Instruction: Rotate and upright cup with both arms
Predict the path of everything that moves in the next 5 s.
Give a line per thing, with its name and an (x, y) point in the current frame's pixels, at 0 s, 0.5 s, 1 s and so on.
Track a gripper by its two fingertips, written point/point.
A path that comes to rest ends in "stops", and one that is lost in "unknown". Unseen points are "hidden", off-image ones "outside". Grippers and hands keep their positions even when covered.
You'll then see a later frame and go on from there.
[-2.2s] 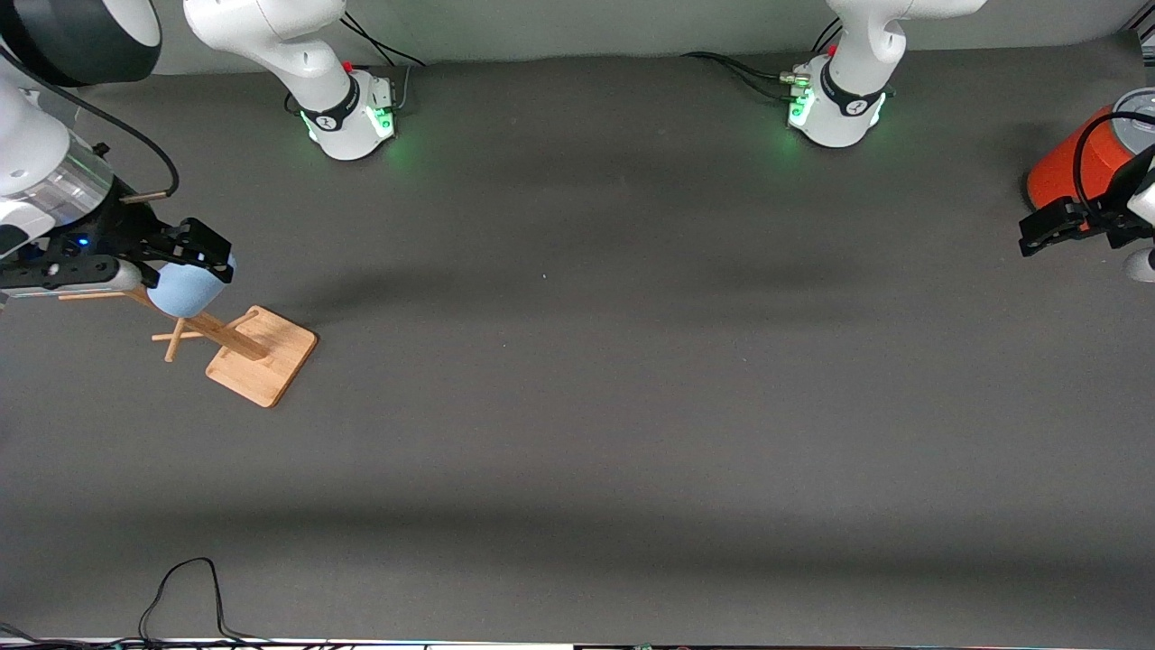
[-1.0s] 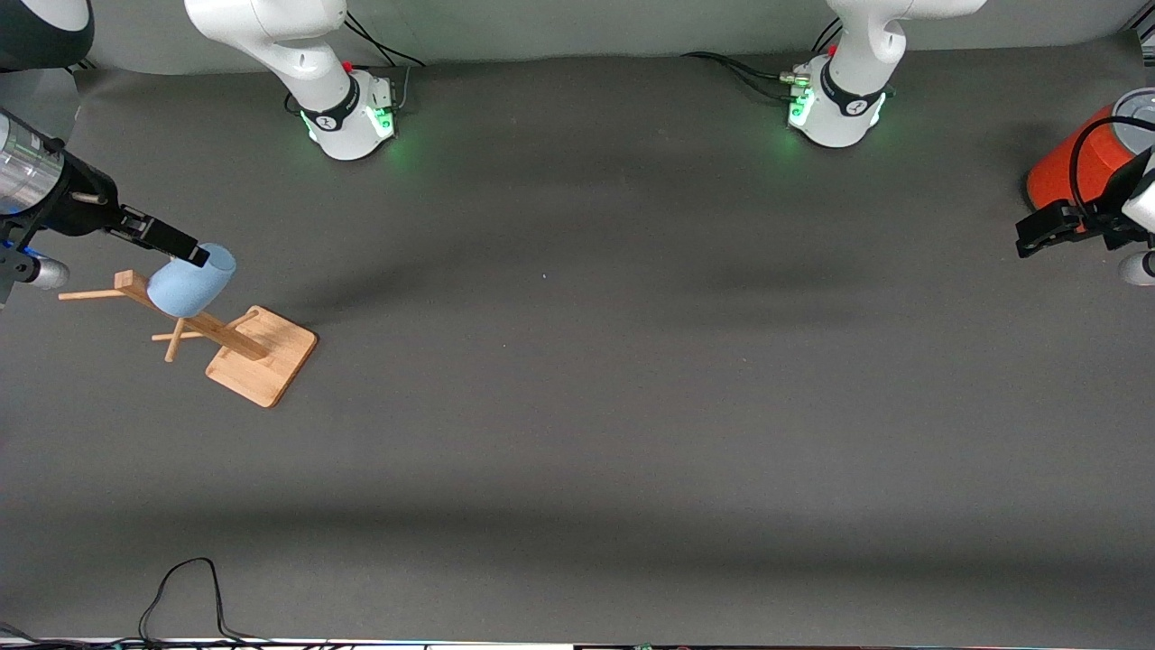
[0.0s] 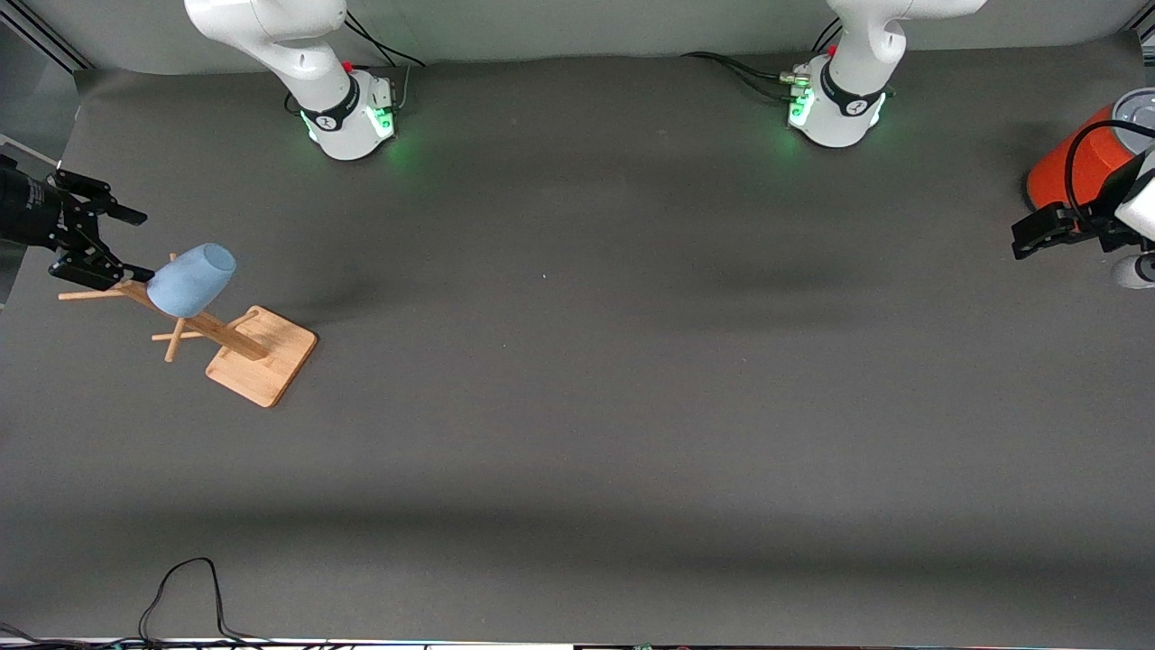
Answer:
light blue cup: (191, 280) (192, 280) (193, 280) (194, 279) (195, 279) (197, 279) (203, 277) (231, 270) (281, 262) (400, 281) (504, 301)
robot's right gripper: (145, 223)/(152, 276) (164, 241)/(167, 293) (190, 249)/(193, 300) (194, 258)/(197, 309) (201, 261)/(203, 311) (206, 266)/(209, 307) (210, 263)/(212, 304) (239, 256)/(242, 300) (288, 250)/(293, 296) (398, 271)/(403, 317) (510, 288)/(517, 330)

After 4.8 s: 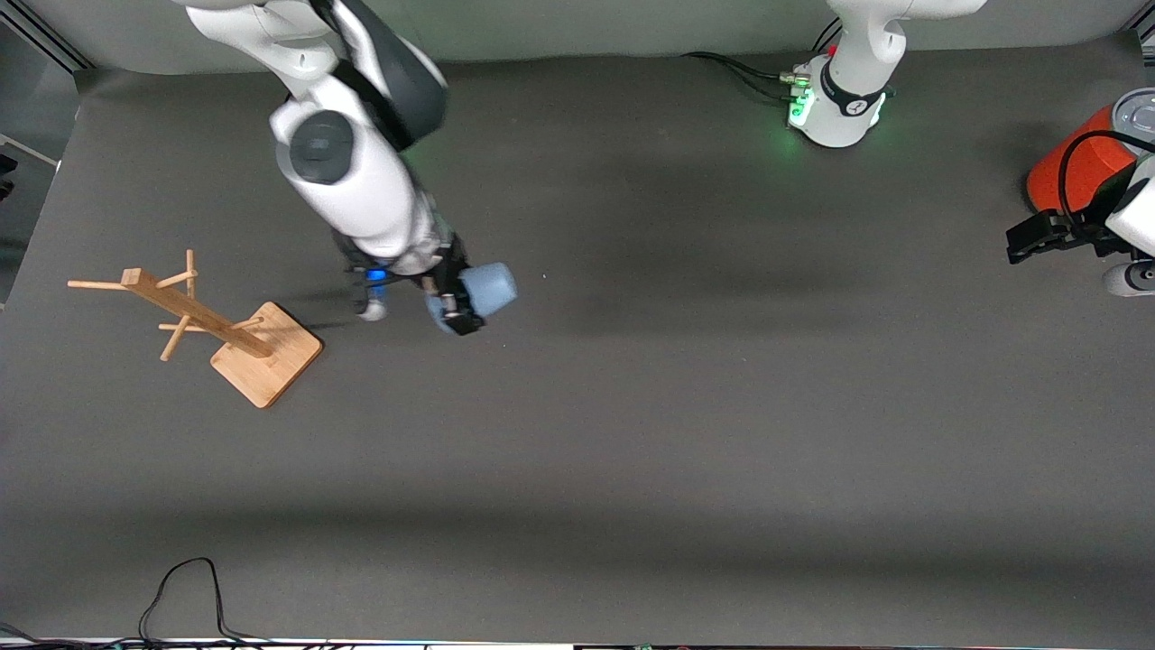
light blue cup: (473, 294) (557, 312) (577, 309) (597, 305) (598, 321) (605, 340) (615, 360) hidden hidden hidden hidden
robot's left gripper: (1014, 256)/(1095, 250) (1010, 260)/(1090, 254) (1004, 266)/(1083, 260) (1003, 267)/(1082, 261) (1002, 267)/(1081, 262) (930, 261)/(1006, 256) (723, 281)/(787, 262) (618, 363)/(669, 342) (604, 411)/(650, 389) (612, 398)/(652, 383) (630, 377)/(639, 375)
robot's right gripper: (469, 280)/(477, 323) (554, 296)/(560, 335) (583, 281)/(589, 317) (590, 287)/(594, 324) (598, 290)/(605, 333) (539, 289)/(560, 335) (428, 308)/(466, 350) (304, 310)/(354, 342) (174, 292)/(232, 304) (142, 269)/(202, 274) (155, 262)/(218, 260)

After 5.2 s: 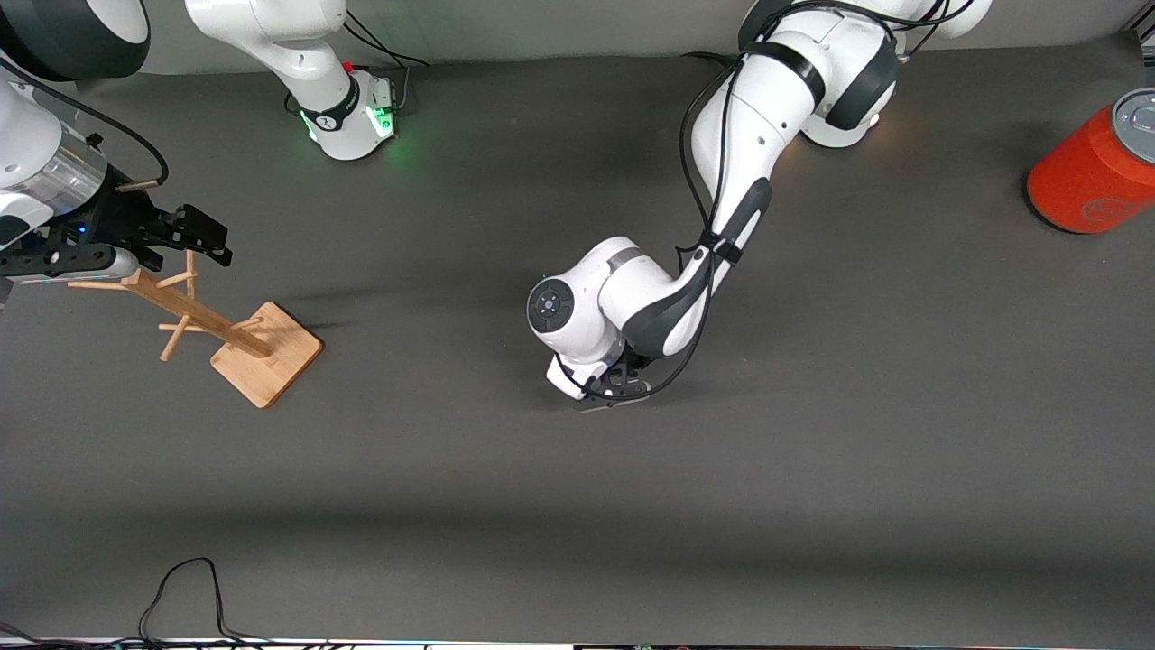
light blue cup: hidden hidden (649, 331) (648, 327) (647, 324) (644, 327) hidden (669, 339) (653, 361) stops
robot's left gripper: (631, 370)/(633, 370) (604, 354)/(638, 351) (606, 317)/(644, 332) (619, 309)/(646, 327) (640, 326)/(646, 332) (659, 336)/(661, 338) (713, 309)/(717, 310) (691, 342)/(695, 342) (672, 363)/(675, 362) (662, 365)/(672, 364) (670, 363)/(724, 349)
robot's right gripper: (163, 265)/(226, 260) (166, 284)/(231, 278) (161, 285)/(226, 279) (147, 280)/(214, 274) (144, 274)/(211, 268) (138, 273)/(205, 268) (135, 268)/(203, 263) stops

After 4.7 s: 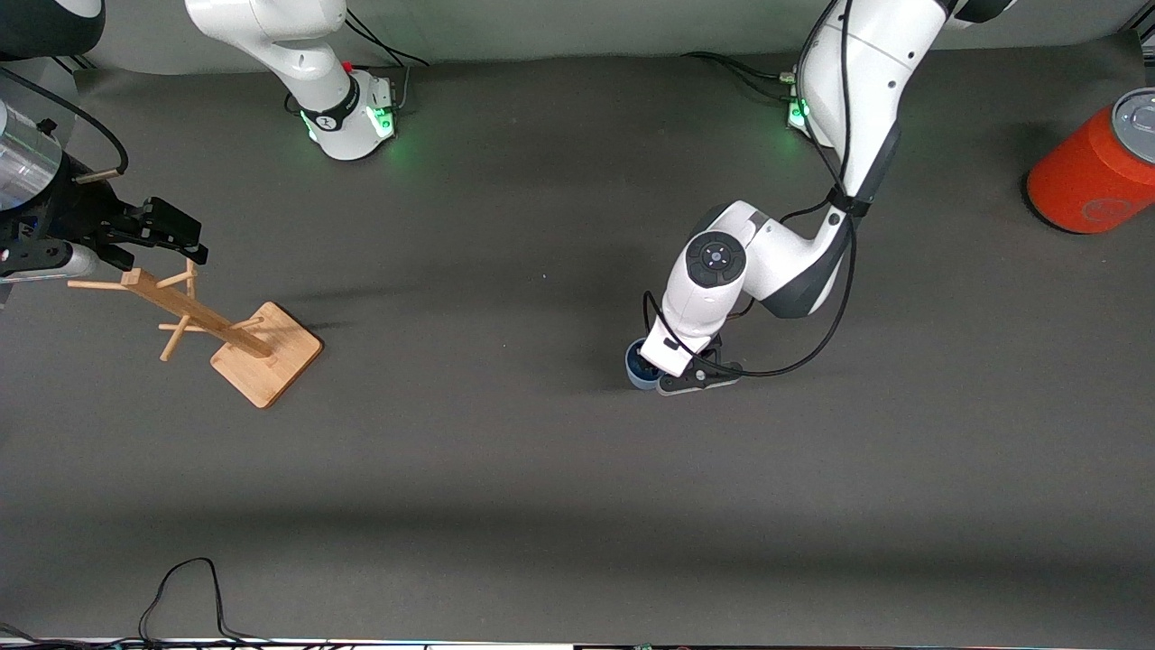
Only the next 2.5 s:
robot's left gripper: (654, 368)/(680, 363) (704, 356)/(763, 338) (911, 348)/(983, 334) (1053, 322)/(1128, 307) (1040, 309)/(1115, 295) (1033, 308)/(1107, 295)

